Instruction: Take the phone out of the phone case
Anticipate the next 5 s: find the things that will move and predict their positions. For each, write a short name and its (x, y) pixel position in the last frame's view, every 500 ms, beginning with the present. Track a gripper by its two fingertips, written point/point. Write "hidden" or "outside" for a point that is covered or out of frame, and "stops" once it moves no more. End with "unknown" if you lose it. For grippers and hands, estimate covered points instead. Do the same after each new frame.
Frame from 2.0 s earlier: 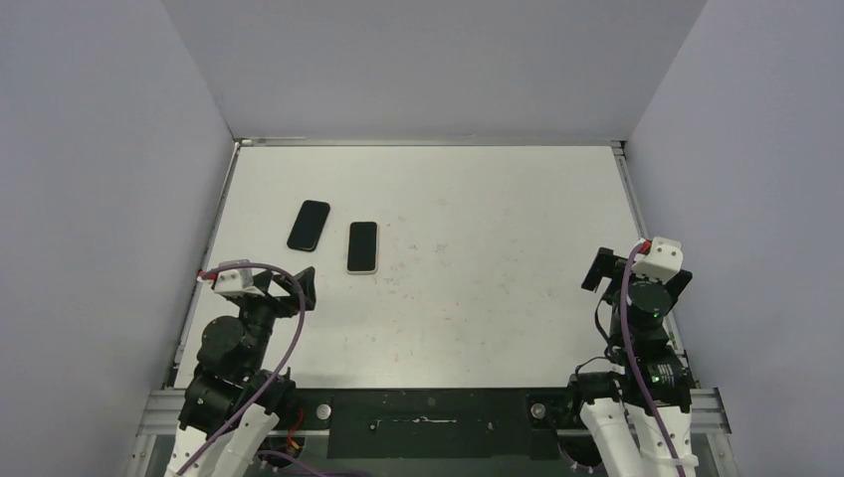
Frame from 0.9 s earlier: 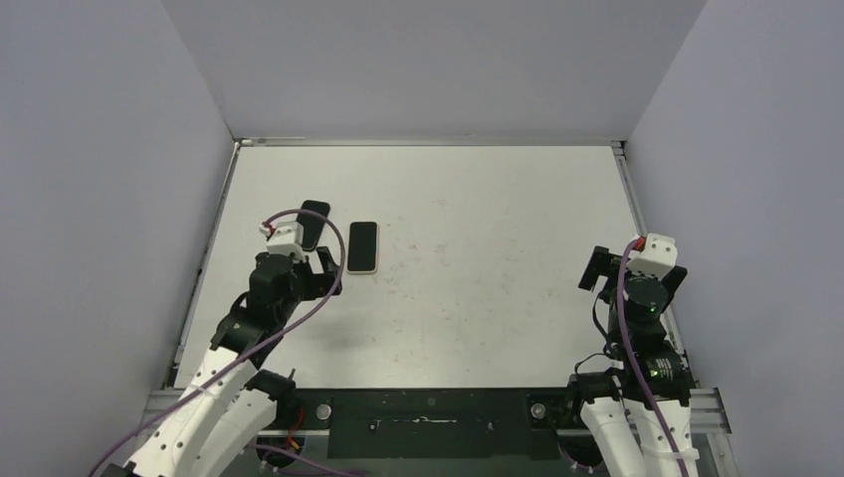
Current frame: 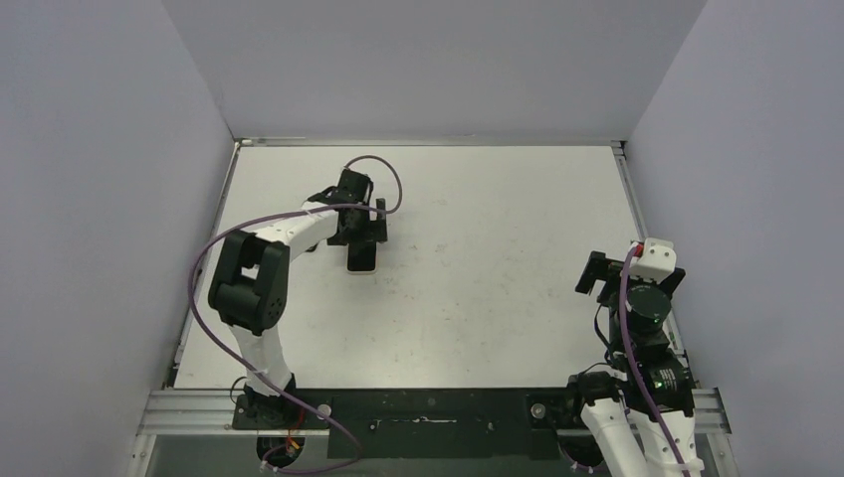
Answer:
black smartphone: (363, 246) (363, 246) (363, 246) (368, 265) (374, 284) (378, 301) (384, 304) (387, 301) (383, 300) (380, 300) (414, 286)
beige phone case: (363, 248) (363, 248) (363, 248) (368, 266) (374, 285) (379, 302) (386, 304) (388, 301) (385, 300) (382, 300) (416, 286)
robot's left gripper: (345, 243)/(380, 241) (343, 240)/(377, 240) (349, 244)/(377, 245) (353, 253)/(379, 254) (363, 285)/(388, 283) (368, 298)/(391, 292) (379, 303)/(398, 292) (380, 301)/(398, 288) (376, 299)/(393, 287) (364, 294)/(387, 285) (330, 263)/(367, 271)
robot's right gripper: (591, 261)/(643, 271) (590, 260)/(642, 270) (590, 261)/(642, 270) (585, 259)/(637, 267) (560, 254)/(609, 253) (520, 258)/(558, 257) (459, 290)/(490, 286) (389, 321)/(424, 311) (386, 316)/(391, 314) (384, 316)/(389, 314) (420, 305)/(426, 303)

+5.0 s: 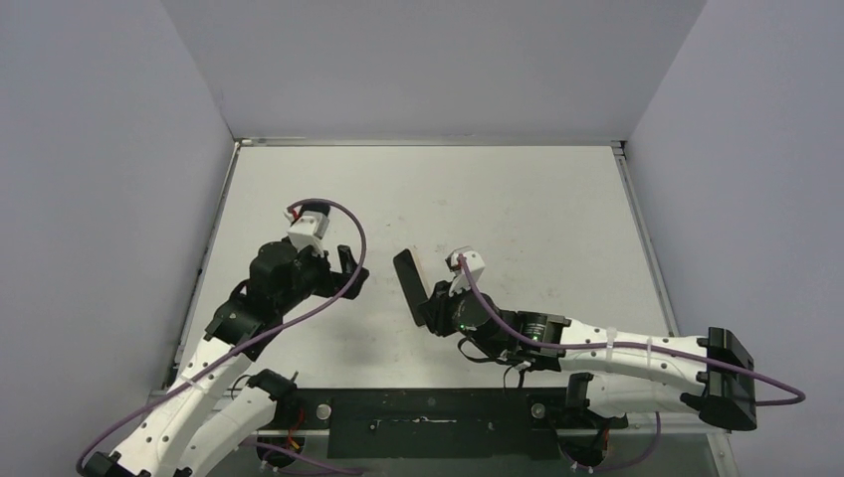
black smartphone: (413, 286) (421, 278) (426, 269) (423, 258) (418, 250) (414, 251) (408, 243) (401, 235) (399, 233) stops
beige phone case: (414, 286) (423, 278) (428, 269) (424, 258) (418, 250) (414, 251) (408, 243) (401, 235) (399, 233) stops
robot's left gripper: (330, 263)/(367, 271) (341, 260)/(374, 279) (370, 254)/(398, 264) (392, 242)/(411, 244) (408, 242)/(417, 243) (420, 242)/(421, 242) (411, 235)/(412, 235) (400, 224)/(400, 223) stops
robot's right gripper: (418, 306)/(423, 303) (450, 294)/(455, 292) (444, 290)/(447, 289) (432, 275)/(434, 273) (427, 267)/(428, 266) (423, 270)/(423, 269) (425, 263)/(430, 253) (420, 275)/(426, 264) (407, 275)/(410, 266) (407, 268)/(408, 262) (406, 266)/(408, 261)

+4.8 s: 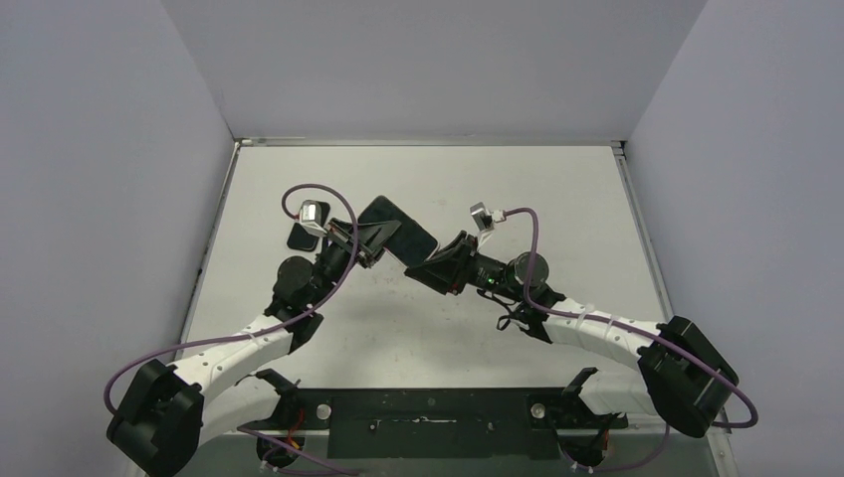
black smartphone: (398, 232) (401, 223) (404, 226) (401, 243) (397, 257) (398, 262) (399, 265) (400, 264) (401, 261) (402, 254) (400, 245)
beige phone case: (398, 232) (401, 223) (404, 227) (401, 243) (397, 257) (398, 262) (399, 265) (400, 264) (401, 261) (402, 254) (400, 245)
robot's left gripper: (400, 223)/(399, 221) (406, 211)/(405, 208) (407, 220)/(408, 217) (405, 236)/(407, 236) (405, 248)/(406, 249) (407, 254)/(407, 256) (409, 256)/(409, 258) (411, 255)/(411, 257) (415, 252)/(414, 253) (413, 243)/(413, 243) (403, 232)/(404, 230)
robot's right gripper: (406, 269)/(407, 265) (408, 261)/(411, 253) (410, 268)/(412, 265) (424, 287)/(442, 253) (425, 302)/(438, 266) (413, 310)/(414, 283) (407, 304)/(406, 292) (408, 304)/(406, 296) (407, 297)/(406, 288) (413, 296)/(422, 265) (422, 286)/(442, 266)

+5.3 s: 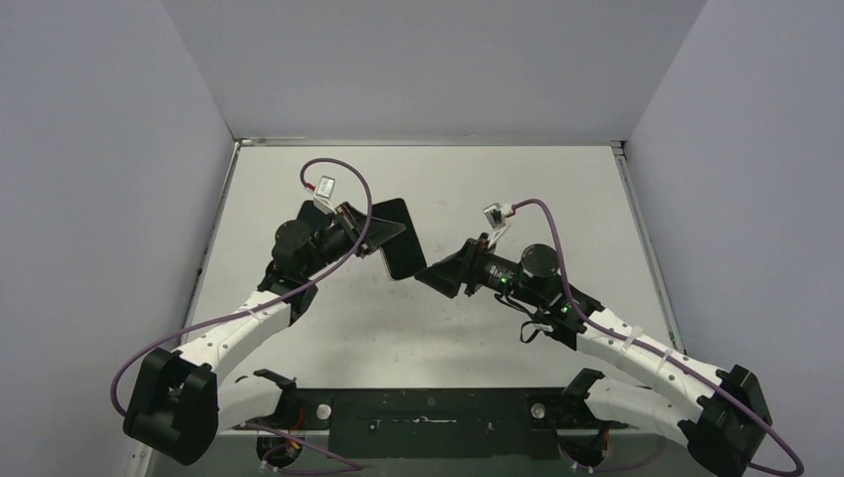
black smartphone: (398, 238) (399, 237) (400, 235) (400, 235) (401, 236) (409, 242) (409, 242) (407, 238) (416, 226) stops
beige phone case: (400, 238) (400, 237) (400, 235) (400, 235) (401, 236) (409, 242) (409, 242) (407, 238) (416, 227) stops
robot's left gripper: (403, 226)/(404, 224) (403, 223)/(403, 221) (404, 222)/(405, 221) (404, 223)/(405, 221) (405, 222)/(406, 221) (418, 231)/(419, 230) (420, 228)/(420, 228) (408, 238)/(411, 240) (390, 243)/(399, 250) (394, 253)/(404, 256) (394, 262)/(402, 264)
robot's right gripper: (416, 273)/(431, 266) (414, 269)/(428, 268) (415, 267)/(427, 267) (414, 267)/(427, 267) (415, 263)/(427, 265) (415, 264)/(424, 265) (414, 259)/(417, 259) (415, 256)/(416, 256) (419, 242)/(420, 242) stops

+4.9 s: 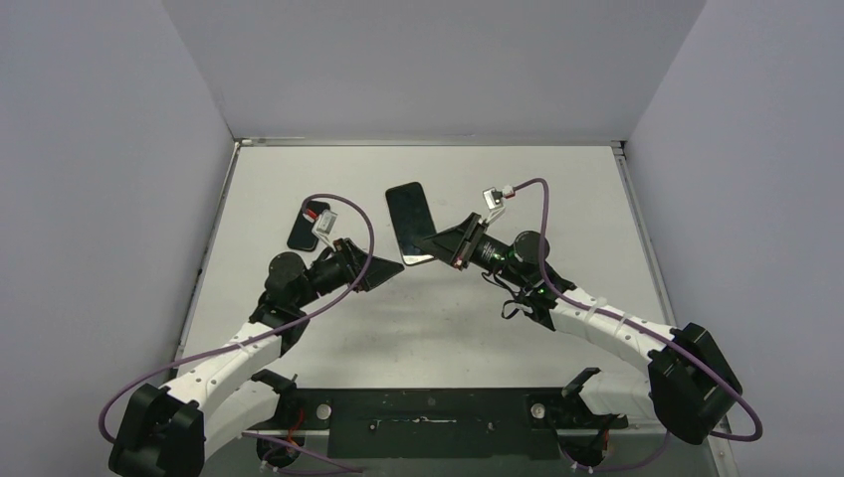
black smartphone: (411, 224) (409, 226) (407, 228) (420, 227) (453, 226) (486, 225) (498, 225) stops
beige phone case: (411, 225) (409, 227) (406, 229) (403, 231) (393, 234) (383, 238) (378, 259) (385, 263) (392, 266) (407, 270) (422, 275)
robot's left gripper: (394, 262)/(402, 264) (398, 264)/(405, 267) (404, 254)/(409, 256) (412, 242)/(413, 242) (403, 214)/(404, 215) (382, 241)/(384, 241) (375, 272)/(377, 273) (381, 275)/(383, 276) (389, 278)/(391, 279) (401, 283)/(403, 283) (419, 289)/(421, 289)
robot's right gripper: (416, 241)/(417, 241) (413, 243)/(414, 244) (409, 247)/(410, 248) (413, 251)/(414, 251) (422, 281)/(423, 281) (484, 246)/(487, 247) (497, 237)/(499, 239) (492, 230)/(495, 233) (493, 230)/(516, 242) (478, 247)/(508, 249) (432, 273)/(453, 265)

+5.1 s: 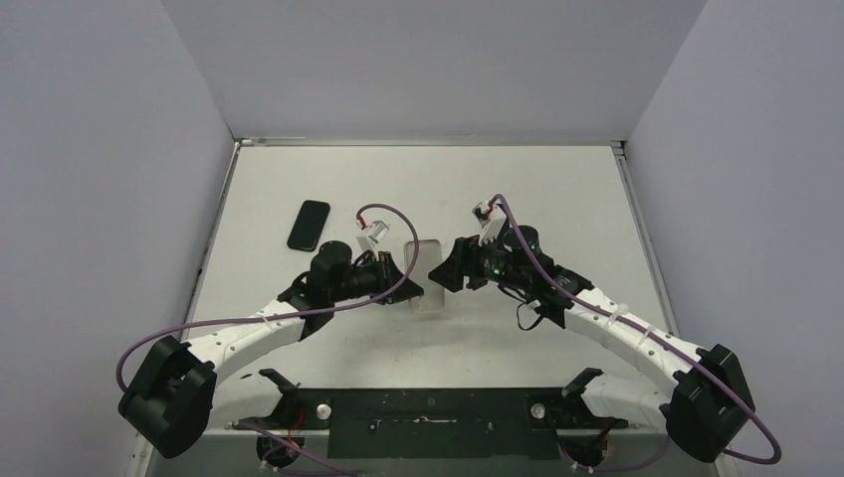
beige phone case: (425, 275) (428, 272) (435, 267) (496, 262) (504, 284) stops
robot's left gripper: (420, 288)/(422, 289) (422, 284)/(424, 284) (414, 280)/(425, 283) (359, 257)/(390, 265) (328, 251)/(366, 257) (325, 250)/(364, 256) (325, 250)/(364, 256) (327, 252)/(366, 257) (324, 242)/(363, 243) (294, 232)/(330, 229) (291, 217)/(325, 218)
robot's right gripper: (431, 273)/(449, 266) (437, 273)/(441, 272) (447, 269)/(450, 267) (508, 263)/(512, 262) (515, 286)/(518, 286) (511, 290)/(514, 291) (512, 290)/(516, 291) (506, 279)/(527, 283) (516, 250)/(549, 249) (506, 248)/(539, 239) (506, 253)/(541, 240)

